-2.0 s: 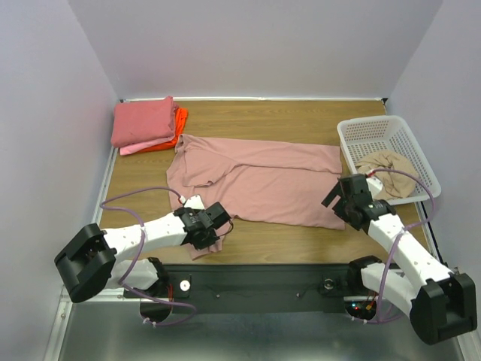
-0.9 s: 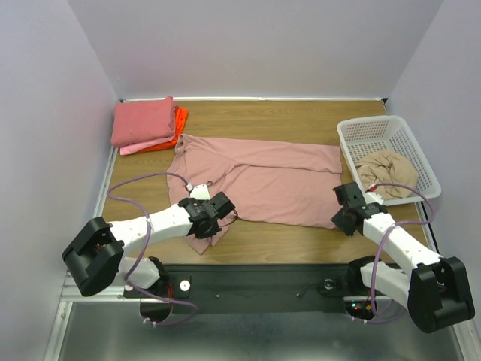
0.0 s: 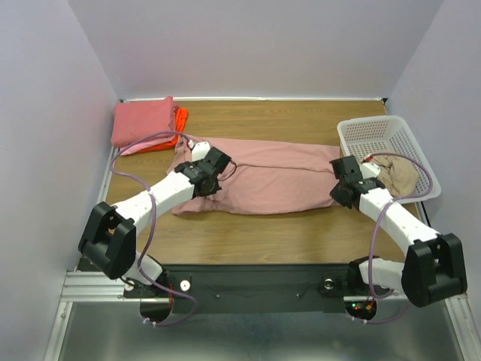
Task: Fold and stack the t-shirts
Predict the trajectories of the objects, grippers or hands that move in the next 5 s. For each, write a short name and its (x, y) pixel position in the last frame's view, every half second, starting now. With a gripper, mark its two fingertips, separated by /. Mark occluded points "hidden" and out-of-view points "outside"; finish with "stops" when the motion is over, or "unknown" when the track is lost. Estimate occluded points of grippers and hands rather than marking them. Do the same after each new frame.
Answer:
dusty pink printed t-shirt: (253, 175) (254, 168) (254, 166) stops
robot's left gripper: (208, 189)/(208, 189) (208, 158)/(208, 158) (204, 147)/(204, 147) (191, 137)/(214, 138) (213, 152)/(236, 151) (208, 152)/(230, 151) (177, 128)/(200, 124) (199, 148)/(223, 145) (209, 160)/(231, 157) (219, 132)/(241, 129) (209, 140)/(233, 137)
robot's right gripper: (340, 197)/(340, 198) (337, 175)/(337, 176) (340, 170)/(340, 170) (326, 158)/(343, 168) (296, 165)/(317, 175) (295, 168)/(316, 178) (301, 167)/(322, 178) (301, 161)/(322, 170) (301, 158)/(321, 168) (302, 158)/(323, 168) (302, 151)/(323, 161)

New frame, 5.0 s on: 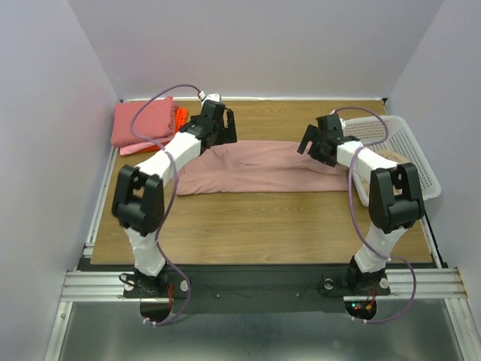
dusty pink printed t-shirt: (258, 166) (258, 166) (258, 166) (258, 166) (260, 168) (258, 182) (258, 188) stops
robot's left gripper: (208, 140)/(232, 137) (205, 171)/(228, 166) (200, 174)/(222, 168) (202, 167)/(224, 161) (219, 146)/(239, 139) (263, 128)/(281, 122) (272, 122)/(288, 115) (283, 121)/(300, 116) (231, 188)/(252, 182) (221, 261)/(241, 254) (227, 265)/(239, 261)
robot's right gripper: (302, 151)/(323, 161) (300, 163)/(321, 173) (300, 147)/(320, 156) (301, 148)/(322, 157) (299, 175)/(319, 184) (245, 237)/(266, 238) (237, 246)/(259, 242) (249, 231)/(273, 230) (271, 240)/(296, 240) (283, 242)/(307, 245) (291, 256)/(306, 259)

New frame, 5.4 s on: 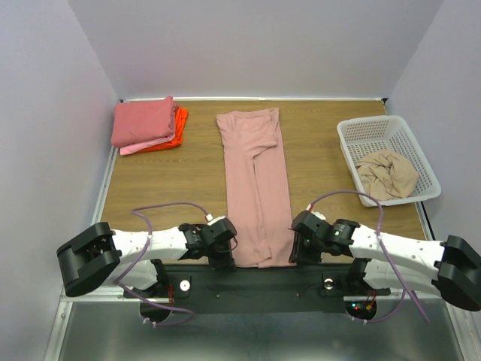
dusty pink printed t-shirt: (258, 188) (256, 177) (254, 165) (254, 158) (254, 156) (254, 156) (254, 156) (254, 156) (254, 156) (253, 156) (255, 161)
robot's left gripper: (234, 267)/(235, 267) (243, 246)/(243, 246) (235, 192)/(235, 192) (231, 166)/(231, 166) (222, 164)/(242, 156) (219, 199)/(240, 192) (213, 209)/(233, 200) (208, 211)/(228, 202) (218, 205)/(236, 198) (230, 201)/(234, 200) (235, 206)/(235, 206)
robot's right gripper: (290, 261)/(298, 263) (285, 244)/(285, 244) (284, 183)/(284, 183) (282, 160)/(282, 160) (271, 153)/(290, 159) (276, 177)/(298, 183) (237, 169)/(256, 169) (235, 140)/(255, 141) (277, 175)/(298, 183) (284, 194)/(293, 199) (288, 201)/(288, 201)

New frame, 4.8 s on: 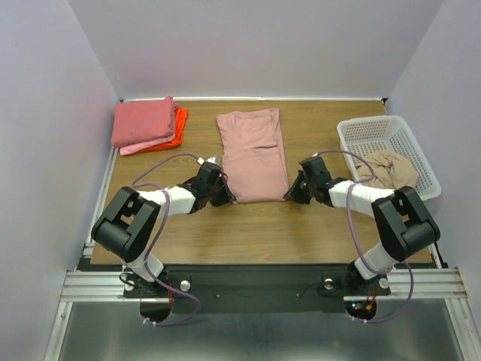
dusty pink printed t-shirt: (253, 156) (260, 172) (263, 169) (262, 163) (262, 160) (261, 158) (262, 157) (258, 155) (233, 143) (195, 127) (175, 121)
robot's left gripper: (235, 199)/(235, 199) (247, 219)/(247, 219) (245, 185)/(245, 185) (236, 154)/(236, 154) (233, 147)/(233, 147) (217, 156)/(236, 147) (223, 166)/(241, 158) (239, 160)/(241, 160) (214, 127)/(214, 127) (176, 106)/(177, 107) (168, 89)/(169, 90)
robot's right gripper: (285, 197)/(285, 197) (297, 203)/(297, 203) (301, 168)/(301, 168) (291, 132)/(291, 132) (284, 127)/(284, 127) (273, 129)/(293, 137) (291, 159)/(312, 166) (303, 183)/(325, 192) (309, 183)/(331, 193) (311, 187)/(334, 196) (312, 189)/(335, 198)

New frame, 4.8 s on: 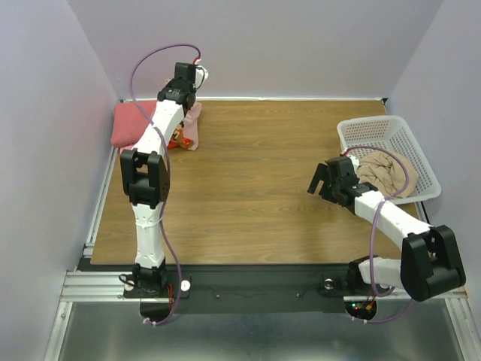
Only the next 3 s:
dusty pink printed t-shirt: (180, 124) (170, 120) (162, 118) (154, 116) stops
robot's left gripper: (170, 98)/(171, 99) (163, 72)/(164, 73) (145, 73)/(146, 73) (140, 98)/(141, 99) (122, 99)/(142, 106) (121, 97)/(146, 100) (202, 139)/(228, 137)

